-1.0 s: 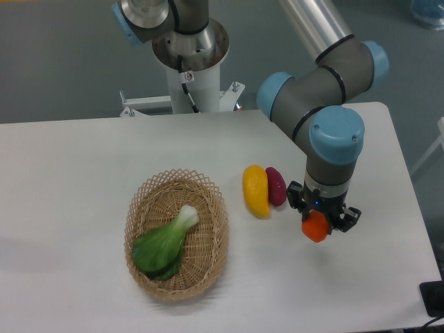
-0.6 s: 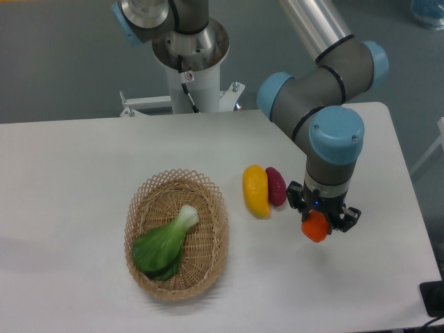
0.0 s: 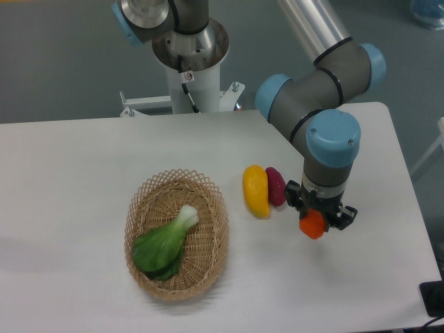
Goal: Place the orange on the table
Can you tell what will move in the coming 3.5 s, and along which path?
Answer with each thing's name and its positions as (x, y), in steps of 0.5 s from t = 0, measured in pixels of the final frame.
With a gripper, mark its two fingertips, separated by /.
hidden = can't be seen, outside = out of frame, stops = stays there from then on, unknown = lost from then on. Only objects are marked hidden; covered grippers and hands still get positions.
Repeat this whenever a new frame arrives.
orange: (313, 224) (303, 221) (305, 221) (303, 224) (305, 225) stops
gripper: (326, 227)/(308, 218) (312, 221)/(295, 213) (315, 220)/(299, 213) (315, 225)/(293, 216) (323, 227)/(288, 212) (321, 240)/(282, 227) (340, 233)/(300, 218) (347, 229)/(307, 209)

